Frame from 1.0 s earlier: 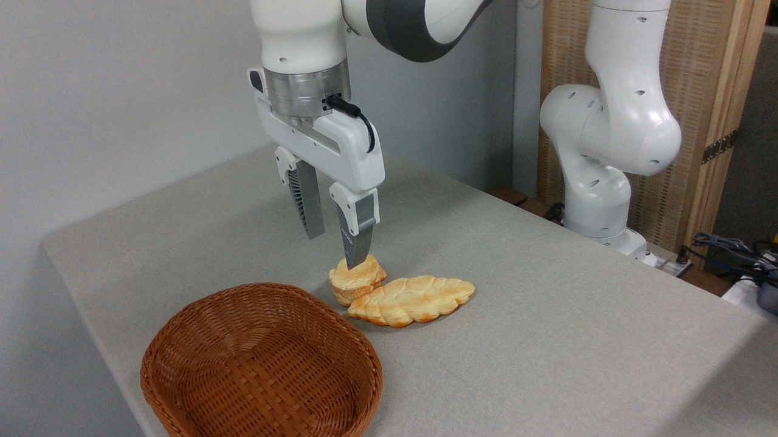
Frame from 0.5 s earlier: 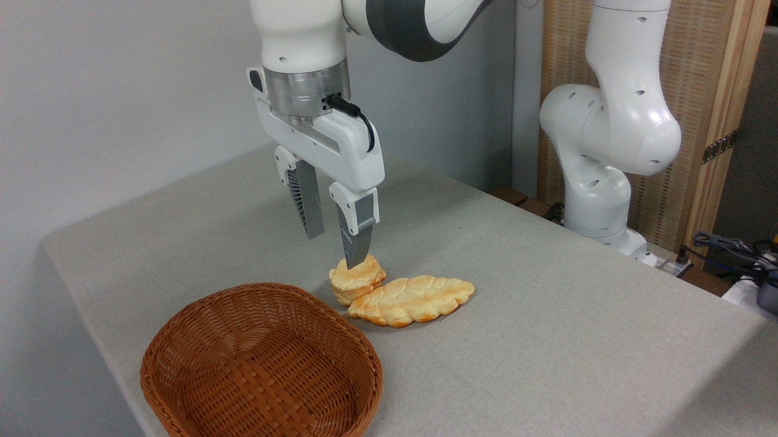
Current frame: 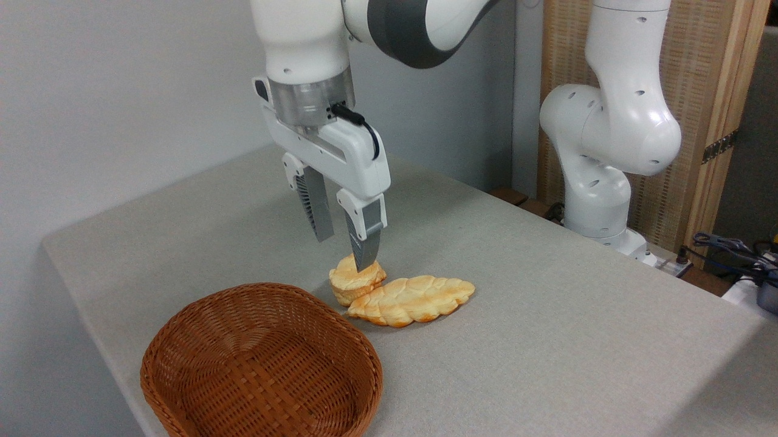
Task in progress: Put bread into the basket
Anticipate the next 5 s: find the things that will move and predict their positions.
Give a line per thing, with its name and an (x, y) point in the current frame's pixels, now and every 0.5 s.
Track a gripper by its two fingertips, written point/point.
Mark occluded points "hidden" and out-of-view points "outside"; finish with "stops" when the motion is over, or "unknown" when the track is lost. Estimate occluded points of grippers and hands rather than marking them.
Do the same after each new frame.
round bread bun: (357, 279) (357, 279) (357, 279) (357, 280) (356, 280) (355, 280) (336, 263) (300, 260) (282, 284) (264, 309) (246, 334)
robot gripper: (325, 238)/(365, 268) (340, 249)/(374, 281) (338, 256)/(367, 286) (339, 261)/(365, 289) (339, 266)/(362, 293) (342, 271)/(359, 288) (323, 251)/(340, 269) (287, 246)/(306, 266) (269, 269)/(289, 292) (250, 293)/(272, 318) (232, 316)/(255, 344)

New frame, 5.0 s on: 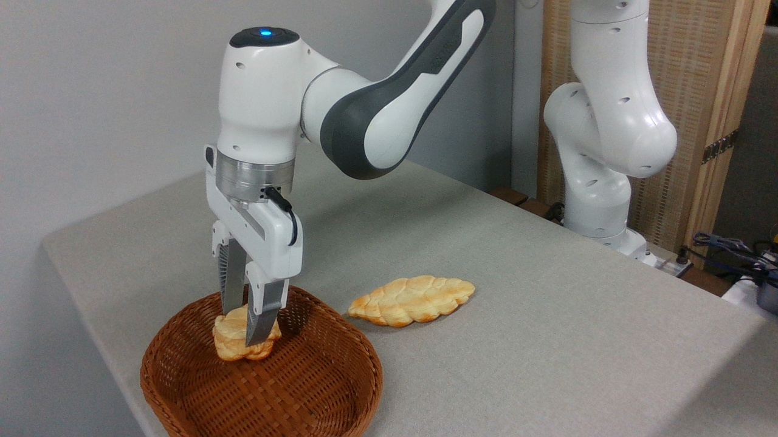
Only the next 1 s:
robot gripper: (232, 316)/(255, 344) (218, 294)/(246, 331) (249, 244)/(283, 279)

